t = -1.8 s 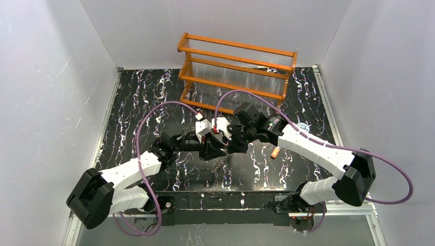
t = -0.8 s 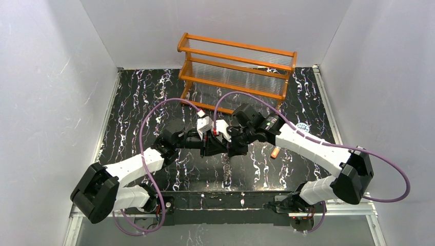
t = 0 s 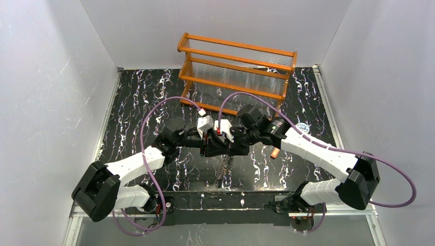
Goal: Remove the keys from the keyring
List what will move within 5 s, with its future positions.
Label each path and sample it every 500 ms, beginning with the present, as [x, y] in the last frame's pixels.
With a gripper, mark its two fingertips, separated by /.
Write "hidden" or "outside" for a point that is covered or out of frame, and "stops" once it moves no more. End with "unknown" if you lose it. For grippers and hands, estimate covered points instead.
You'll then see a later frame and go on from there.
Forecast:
large metal keyring with keys: [224, 164] [222, 163] [223, 161] [222, 155] [217, 148] [219, 151] [223, 157] stops
robot's left gripper: [228, 149]/[229, 152] [229, 151]/[229, 151] [228, 148]/[228, 148] [227, 142]/[227, 142] [223, 135]/[223, 135] [221, 142]/[221, 142] [225, 146]/[225, 146] [227, 147]/[227, 147] [227, 147]/[227, 147] [222, 150]/[222, 150] [222, 145]/[222, 145]
robot's right gripper: [228, 155]/[228, 154] [229, 155]/[229, 154] [229, 153]/[232, 139] [234, 151]/[241, 140] [234, 151]/[242, 137] [241, 139]/[248, 127] [235, 146]/[234, 133] [229, 155]/[225, 142] [226, 151]/[225, 148] [225, 149]/[225, 149] [226, 147]/[226, 147]

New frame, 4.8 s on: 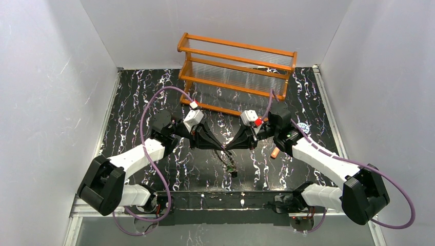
robot's left gripper: [221, 148]/[221, 148] [220, 143]/[220, 143] [213, 131]/[215, 135] [215, 138]/[219, 142] [220, 139]/[224, 140] [222, 140]/[225, 140] [226, 143]/[227, 143] [226, 141]/[226, 141] [225, 140]/[225, 140] [222, 143]/[225, 146] [216, 152]/[220, 157]

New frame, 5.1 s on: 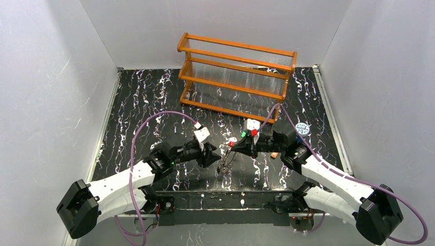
robot's left gripper: [217, 150]/[221, 156] [219, 147]/[223, 154] [225, 149]/[227, 156] [226, 153]/[228, 161] [226, 156]/[226, 157] [222, 154]/[222, 154] [223, 149]/[223, 149] [222, 147]/[222, 147] [220, 148]/[220, 148] [219, 150]/[219, 150] [216, 154]/[216, 154]
robot's right gripper: [231, 148]/[231, 148] [229, 150]/[229, 150] [228, 151]/[228, 151] [227, 153]/[227, 153] [227, 153]/[227, 153] [229, 152]/[229, 152] [228, 150]/[228, 150] [226, 150]/[226, 150] [223, 153]/[223, 153] stops

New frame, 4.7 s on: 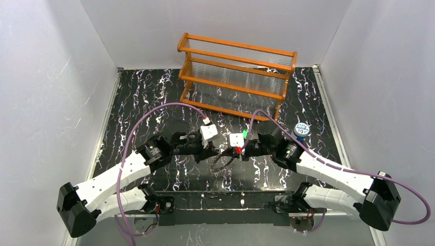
robot's right gripper: [221, 155]/[221, 155] [221, 156]/[221, 155] [223, 157]/[223, 156] [223, 152]/[225, 148] [221, 152]/[223, 148] [219, 154]/[222, 151] [220, 152]/[222, 149] [218, 152]/[221, 149] [218, 151]/[220, 148] stops

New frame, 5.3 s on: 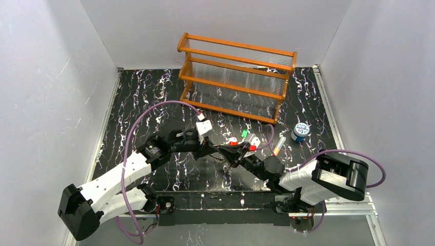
large metal keyring with keys: [217, 156] [214, 159] [215, 160] [215, 162] [215, 166] [214, 169] [213, 171] [215, 170] [215, 170] [209, 167] [206, 165]
robot's left gripper: [217, 149]/[217, 149] [214, 146]/[214, 146] [214, 147]/[214, 147] [213, 154]/[213, 154] [213, 159]/[213, 159] [213, 161]/[213, 161] [214, 161]/[214, 161] [213, 161]/[213, 161] [212, 160]/[212, 160] [212, 156]/[212, 156] [212, 154]/[212, 155]
robot's right gripper: [218, 146]/[218, 146] [217, 148]/[217, 148] [217, 149]/[218, 147] [222, 155]/[223, 147] [219, 163]/[218, 155] [217, 165]/[216, 160] [216, 166]/[215, 163] [215, 165]/[215, 164] [214, 164]/[213, 161] [211, 163]/[210, 159] [210, 161]/[210, 158]

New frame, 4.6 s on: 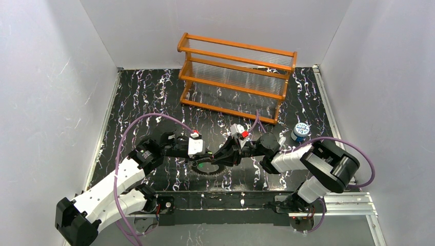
large metal keyring with keys: [208, 166] [206, 166] [204, 166] [206, 166] [204, 163] [204, 162] [204, 162] [205, 162] [208, 161] [210, 159] [211, 156]
robot's left gripper: [212, 155]/[212, 155] [212, 154]/[212, 155] [211, 155]/[211, 155] [211, 155]/[211, 155] [211, 155]/[211, 155] [211, 156]/[211, 156] [210, 156]/[210, 157] [210, 157]/[210, 157] [205, 156]/[205, 156] [207, 152]/[207, 152] [209, 143]/[209, 143]
robot's right gripper: [211, 163]/[210, 158] [210, 160]/[210, 159] [211, 161]/[211, 161] [211, 161]/[211, 161] [209, 161]/[209, 161] [209, 160]/[209, 160] [210, 156]/[210, 156] [211, 155]/[211, 155] [210, 153]/[210, 153] [212, 149]/[212, 145] [222, 144]/[228, 134]

